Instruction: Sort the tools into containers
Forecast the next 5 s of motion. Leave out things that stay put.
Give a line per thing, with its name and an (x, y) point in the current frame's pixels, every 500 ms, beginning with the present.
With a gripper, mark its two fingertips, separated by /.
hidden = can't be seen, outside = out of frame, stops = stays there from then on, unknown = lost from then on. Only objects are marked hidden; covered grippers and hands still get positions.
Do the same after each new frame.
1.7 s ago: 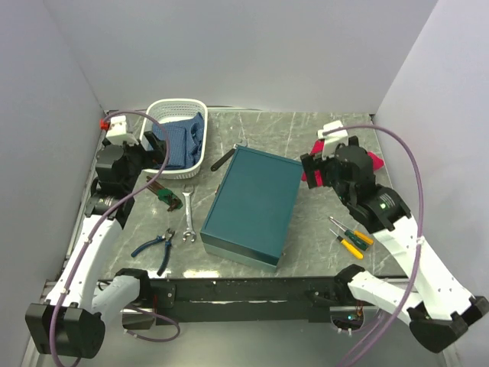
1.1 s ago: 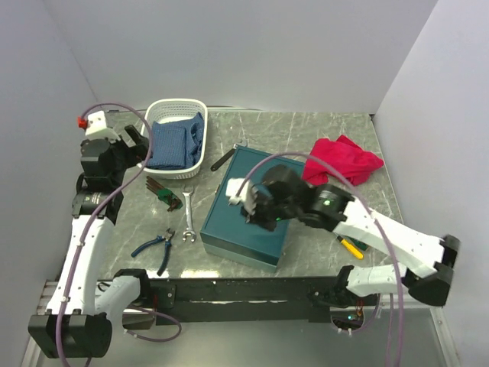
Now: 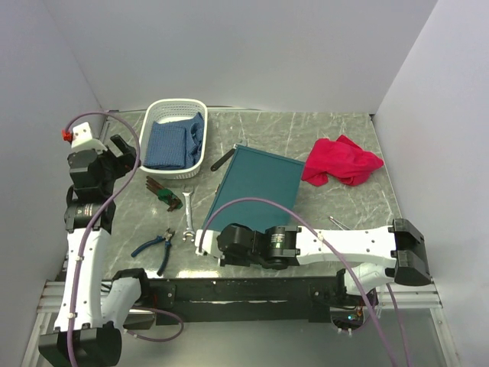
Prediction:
teal drawer box: (252, 205) (263, 179) (270, 166) (277, 156) (294, 157) stops
red cloth: (341, 161) (342, 161) (343, 160) (345, 160) (352, 159) stops
clear plastic drawer: hidden hidden hidden hidden hidden hidden hidden hidden hidden (284, 153) (273, 153)
robot's left gripper: (106, 160)/(132, 148) (163, 185)/(169, 182) (208, 161)/(208, 161) (242, 160)/(242, 160) (256, 166)/(258, 167) (222, 146)/(236, 145) (236, 156)/(240, 147) (247, 158)/(250, 150) (255, 156)/(258, 150) (252, 153)/(255, 150) (235, 152)/(238, 151)
robot's right gripper: (231, 248)/(231, 248) (256, 215)/(256, 215) (271, 203)/(271, 203) (294, 193)/(294, 193) (301, 189)/(301, 189) (268, 171)/(290, 154) (273, 154)/(292, 150) (276, 160)/(291, 158) (276, 159)/(291, 157) (278, 158)/(291, 156) (279, 156)/(293, 154)

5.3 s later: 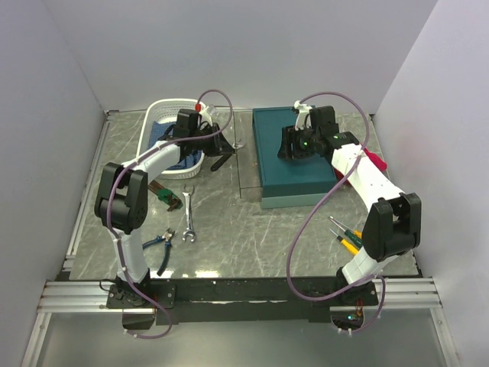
blue-handled pliers: (157, 248) (157, 248) (157, 248) (157, 248) (157, 248) (157, 248) (155, 222) (202, 139) (234, 146) (236, 155) (240, 160)
robot's left gripper: (231, 152)/(233, 151) (220, 155)/(232, 151) (195, 142)/(213, 138) (176, 173)/(195, 182) (141, 221)/(155, 235) (144, 237)/(154, 250) (148, 219)/(149, 220) (191, 142)/(192, 143) (224, 141)/(225, 141) (225, 153)/(226, 153) (231, 155)/(231, 155)
robot's right gripper: (279, 156)/(293, 153) (279, 156)/(293, 153) (279, 156)/(293, 152) (281, 163)/(300, 156) (291, 170)/(312, 160) (292, 170)/(313, 160) (292, 172)/(312, 162) (291, 169)/(312, 160) (296, 165)/(318, 156) (295, 167)/(317, 159) (294, 174)/(316, 166)

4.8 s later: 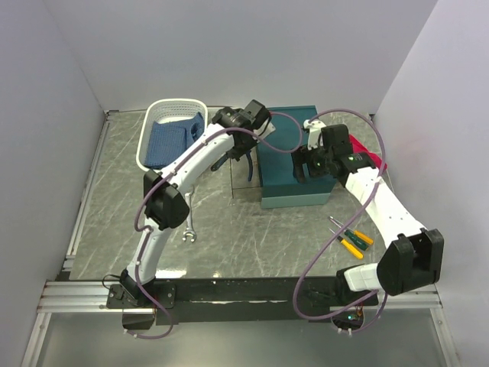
hex key set in green holder: hidden hidden (164, 194) (164, 194) (164, 194) (164, 194) (164, 194) hidden (162, 196) (172, 215) (173, 217)
robot's left gripper: (230, 155)/(230, 155) (227, 132)/(244, 151) (173, 131)/(197, 142) (158, 190)/(177, 205) (164, 174)/(169, 195) (159, 166)/(161, 189) (164, 185)/(156, 207) (172, 191)/(162, 211) (166, 193)/(166, 194) (177, 201)/(177, 201) (203, 156)/(203, 156)

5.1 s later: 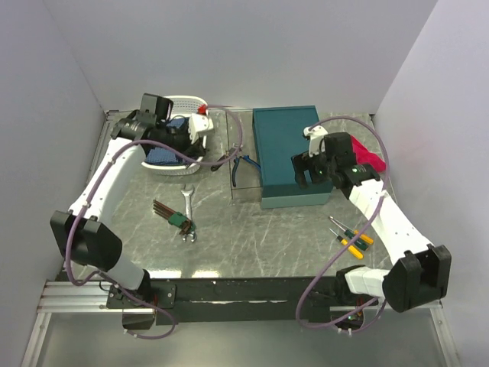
hex key set in green holder: (173, 217) (173, 217) (173, 217) (173, 217) (173, 217) (173, 217) (173, 217) (173, 219) (176, 200) (216, 140) (237, 135)
stubby green screwdriver: hidden (235, 135) (245, 147) (254, 156) stops
robot's left gripper: (205, 154)/(205, 154) (239, 132)/(239, 132) (247, 146)/(250, 144) (239, 146)/(252, 140) (191, 136)/(202, 155) (182, 198)/(176, 222) (184, 206)/(175, 228) (180, 219)/(178, 224) (179, 203)/(179, 204) (215, 133)/(215, 134) (237, 129)/(237, 129)

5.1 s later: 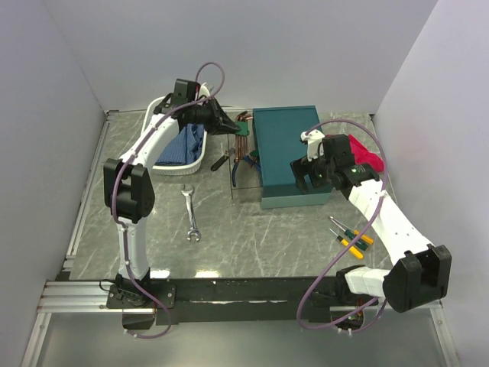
clear plastic drawer: (259, 153) (259, 153) (259, 153) (259, 152) (259, 151) (266, 149) (282, 149) hidden hidden hidden hidden
hex key set in green holder: (241, 135) (243, 147) (247, 154) (247, 154) (247, 152) (248, 150) hidden hidden hidden hidden hidden
robot's left gripper: (239, 130)/(239, 129) (238, 141)/(242, 135) (235, 124)/(240, 119) (213, 142)/(213, 142) (222, 151)/(222, 151) (234, 149)/(234, 149) (254, 151)/(254, 151) (256, 152)/(257, 153) (234, 155)/(240, 154) (237, 162)/(244, 157) (245, 162)/(251, 156)
robot's right gripper: (298, 184)/(320, 172) (297, 184)/(319, 173) (297, 184)/(319, 172) (297, 183)/(317, 173) (294, 175)/(304, 170) (291, 175)/(302, 170) (291, 176)/(303, 169) stops

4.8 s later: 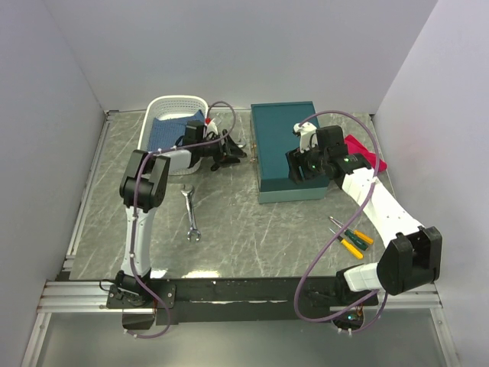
clear plastic drawer: hidden hidden hidden (271, 161) (253, 162) stops
black-handled adjustable wrench: (228, 156) (228, 156) (228, 156) (223, 157) (213, 158) stops
yellow-handled screwdriver: (348, 245) (348, 245) (348, 245) (348, 245) (348, 245) (348, 245) (348, 245) (348, 245) (347, 245) (339, 246) (331, 246)
long green-handled screwdriver: (350, 236) (350, 236) (350, 236) (350, 236) (350, 236) (350, 236) (350, 236) (350, 236) (349, 236) (344, 236) (338, 235)
orange-handled screwdriver: (354, 232) (354, 232) (354, 232) (354, 232) (354, 232) (354, 232) (354, 232) (354, 232) (354, 232) (352, 231) (364, 202)
robot's left gripper: (240, 161)/(247, 156) (248, 163)/(255, 158) (252, 158)/(252, 158) (240, 158)/(240, 158) (219, 159)/(219, 159) (211, 136)/(223, 135) (196, 137)/(210, 139) (193, 136)/(207, 138) (190, 144)/(204, 147) (178, 135)/(192, 138) (182, 131)/(195, 134)
robot's right gripper: (290, 176)/(306, 168) (290, 177)/(306, 168) (290, 177)/(306, 168) (290, 177)/(306, 168) (290, 177)/(306, 168) (291, 178)/(307, 169) (317, 176)/(340, 162) (357, 228)/(373, 217) (361, 241)/(373, 229) (362, 243)/(370, 234) (378, 226)/(378, 226)

